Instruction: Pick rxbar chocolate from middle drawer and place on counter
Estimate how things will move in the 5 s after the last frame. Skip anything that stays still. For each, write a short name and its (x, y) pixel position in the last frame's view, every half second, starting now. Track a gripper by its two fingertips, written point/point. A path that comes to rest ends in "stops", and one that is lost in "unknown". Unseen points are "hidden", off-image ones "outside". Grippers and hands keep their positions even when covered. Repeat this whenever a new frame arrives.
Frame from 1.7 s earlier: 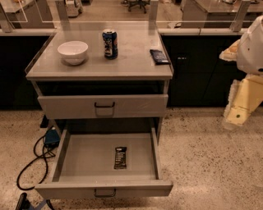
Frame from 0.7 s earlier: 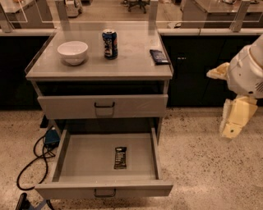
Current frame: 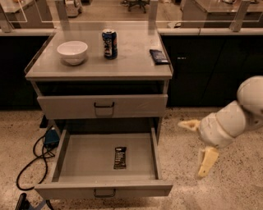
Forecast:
robot gripper: (178, 124)/(199, 178) (164, 139)/(175, 187) (161, 141)/(166, 186) (162, 134)/(163, 177) (164, 122)/(155, 164) (159, 118)/(149, 157) (156, 118)/(146, 155) (155, 120)/(144, 156) (149, 125)/(140, 159) (142, 131)/(135, 164) (136, 137)/(130, 169)

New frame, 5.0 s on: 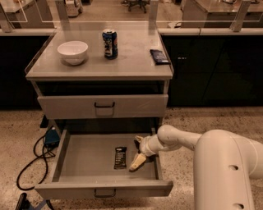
black rxbar chocolate bar: (120, 158) (120, 158) (120, 158) (120, 158) (120, 158) (120, 158) (120, 158) (120, 156) (117, 154) (113, 153) (113, 153)
robot gripper: (136, 137)/(130, 169) (129, 141)/(123, 176) (126, 140)/(121, 174) (126, 139)/(121, 171) (127, 142)/(121, 174) (127, 142)/(121, 172) (126, 143)/(120, 169) (125, 144)/(119, 165) (125, 147)/(122, 158) (127, 147)/(127, 149) (135, 139)/(134, 142)

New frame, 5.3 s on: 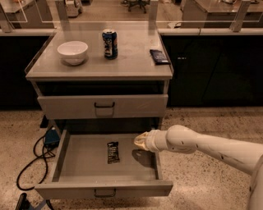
robot gripper: (135, 139)/(134, 142) (136, 135)/(132, 147) (142, 126)/(130, 157) (140, 124)/(128, 160) (127, 125)/(119, 161) (116, 126)/(110, 162) (116, 128)/(110, 163) (118, 132)/(110, 165) (120, 136)/(111, 168) (118, 138)/(109, 169) (115, 138)/(107, 169)

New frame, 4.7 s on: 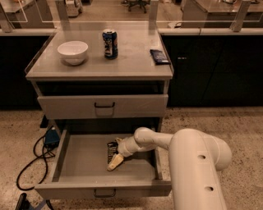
black rxbar chocolate bar: (113, 153) (112, 153) (112, 153) (111, 152) (113, 147) (118, 139) (124, 137) (128, 137) (129, 131) (131, 101) (132, 90)
robot gripper: (116, 139)/(108, 169) (114, 138)/(106, 169) (112, 139)/(105, 167) (111, 140)/(105, 161) (111, 138)/(106, 153) (115, 130)/(111, 144) (121, 127)/(117, 141) (124, 126)/(121, 141) (125, 120)/(121, 135) (128, 92)/(125, 105) (127, 84)/(126, 91)

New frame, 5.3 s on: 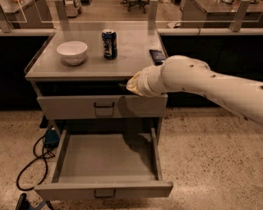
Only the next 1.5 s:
black rxbar chocolate bar: (132, 89) (134, 92) (141, 150) (143, 151)
robot gripper: (127, 84)/(127, 87) (128, 56)/(127, 59) (125, 27)/(124, 30) (125, 12)/(124, 16)

